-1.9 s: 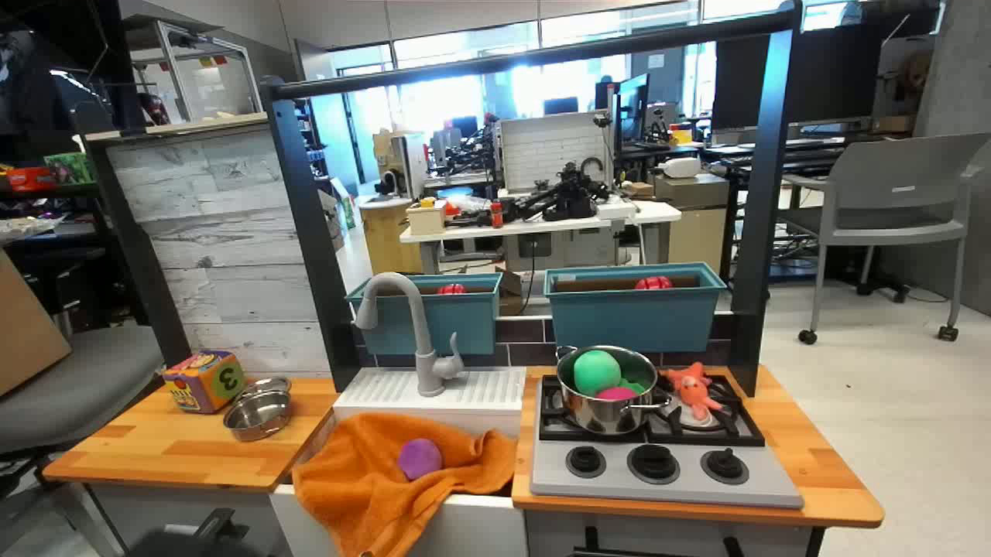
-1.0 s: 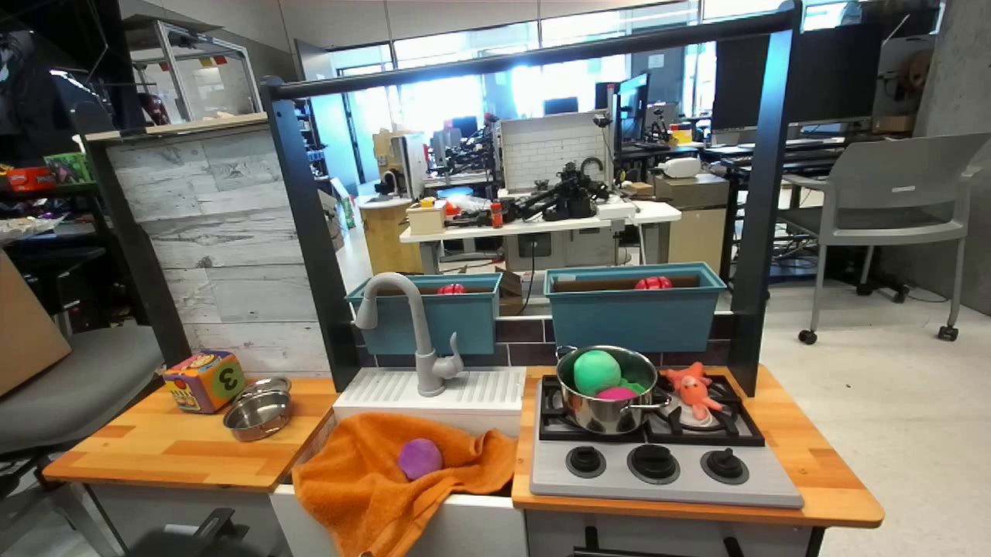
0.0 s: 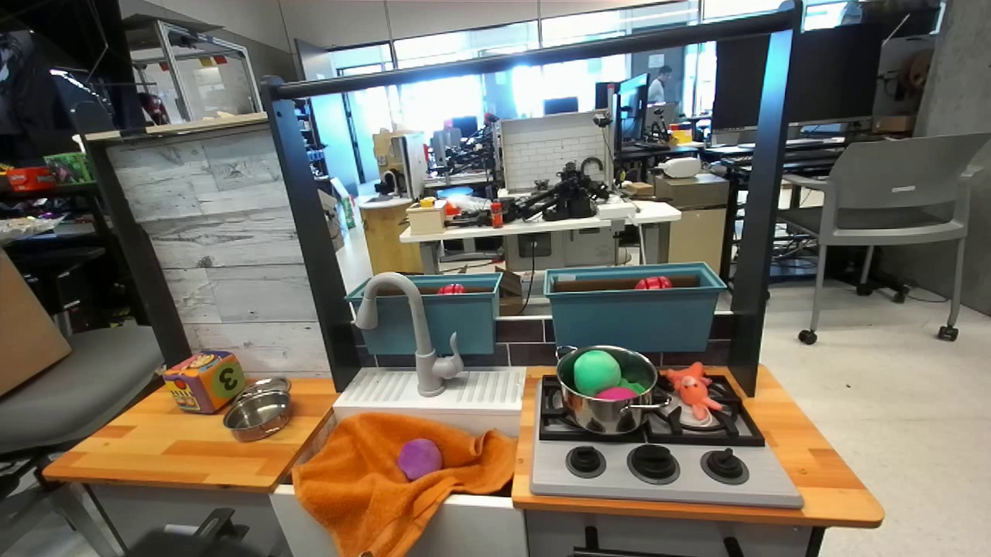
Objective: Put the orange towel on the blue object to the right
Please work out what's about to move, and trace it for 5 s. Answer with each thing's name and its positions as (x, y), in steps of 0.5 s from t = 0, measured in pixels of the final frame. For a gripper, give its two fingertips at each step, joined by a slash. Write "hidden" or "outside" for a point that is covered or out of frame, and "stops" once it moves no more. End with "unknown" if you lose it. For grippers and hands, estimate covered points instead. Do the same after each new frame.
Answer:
gripper: outside outside (251, 116)/(153, 126) (386, 215)/(322, 208) (446, 273)/(393, 259) (428, 334)/(374, 318) (404, 360)/(351, 346) (414, 359)/(370, 349) (423, 392)/(382, 382) (436, 417)/(391, 411) (451, 425)/(405, 423)

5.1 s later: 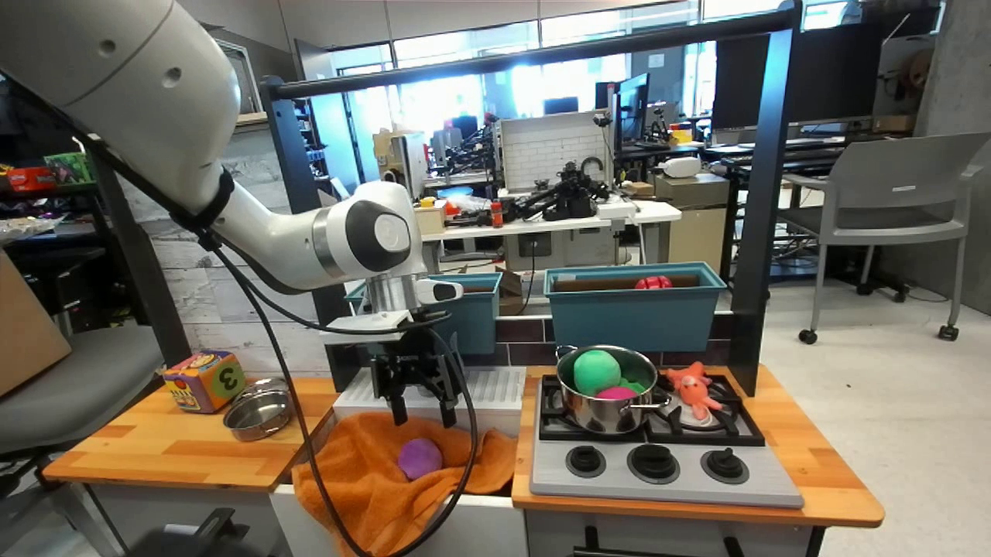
orange towel: (392, 480) (392, 477) (393, 478) (395, 480) (398, 470) (425, 440) (439, 422) (442, 363) (419, 327) (380, 370) (376, 352)
purple ball: (420, 460) (420, 457) (430, 464) (441, 471) hidden hidden hidden hidden (452, 455) stops
gripper: (450, 426)/(404, 425) (443, 443)/(401, 442) (451, 482)/(409, 478) (442, 496)/(420, 492) (433, 468)/(431, 468) (454, 388)/(452, 389) (462, 356)/(460, 357) (455, 294)/(453, 295) (423, 221)/(422, 222) (396, 265)/(394, 266) (354, 289)/(352, 290)

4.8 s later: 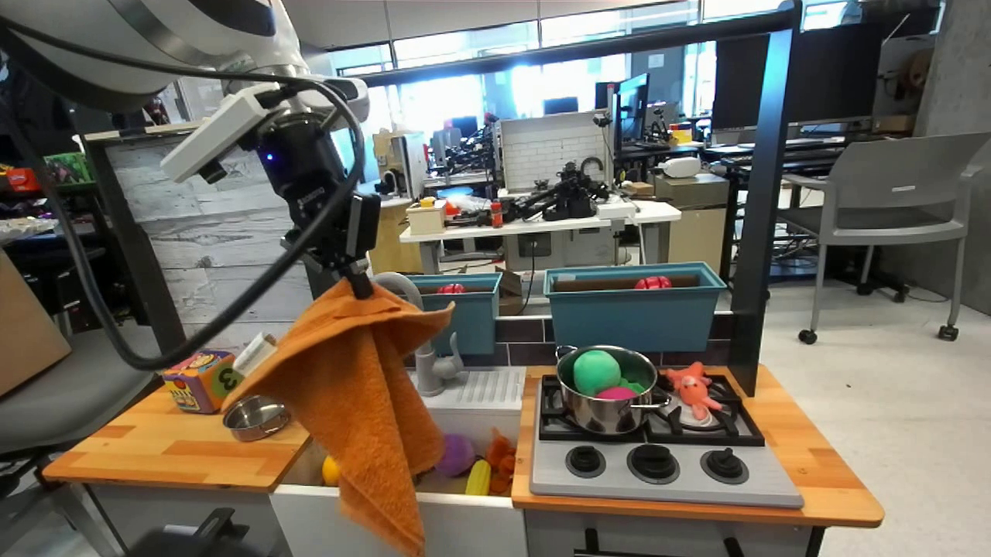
orange towel: (356, 396) (405, 287) (531, 237) (685, 222) (658, 197) (657, 214) (649, 261) (647, 279) (645, 264) (645, 264) (648, 282)
gripper: (365, 295)/(363, 296) (394, 217)/(392, 218) (552, 79)/(549, 80) (686, 117)/(684, 117) (655, 112)/(653, 112) (658, 135)/(657, 134) (653, 212)/(653, 211) (627, 295)/(627, 294) (630, 249)/(631, 247) (654, 214)/(654, 212) (651, 265)/(651, 264)

